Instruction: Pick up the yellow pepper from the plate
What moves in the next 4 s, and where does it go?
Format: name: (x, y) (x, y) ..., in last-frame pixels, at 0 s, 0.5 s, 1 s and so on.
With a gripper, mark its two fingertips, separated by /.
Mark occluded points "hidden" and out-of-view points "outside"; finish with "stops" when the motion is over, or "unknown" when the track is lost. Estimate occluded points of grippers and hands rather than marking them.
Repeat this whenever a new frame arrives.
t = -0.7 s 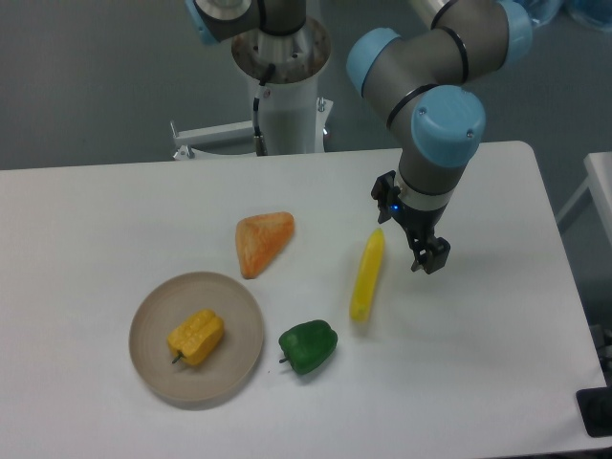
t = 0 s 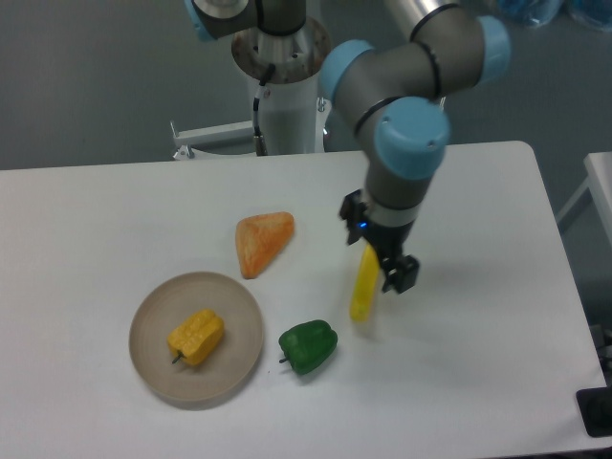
yellow bell pepper: (196, 338) (196, 338) (196, 338) (195, 338) (193, 338) (209, 325) (261, 292) (338, 254) (382, 232)
gripper: (387, 287)/(354, 244) (321, 311)/(285, 270) (250, 328)/(210, 293) (215, 350)/(174, 319) (216, 349)/(176, 319) (197, 337)/(191, 333) (268, 288)/(263, 284) (343, 253)/(339, 249) (410, 233)/(407, 228)

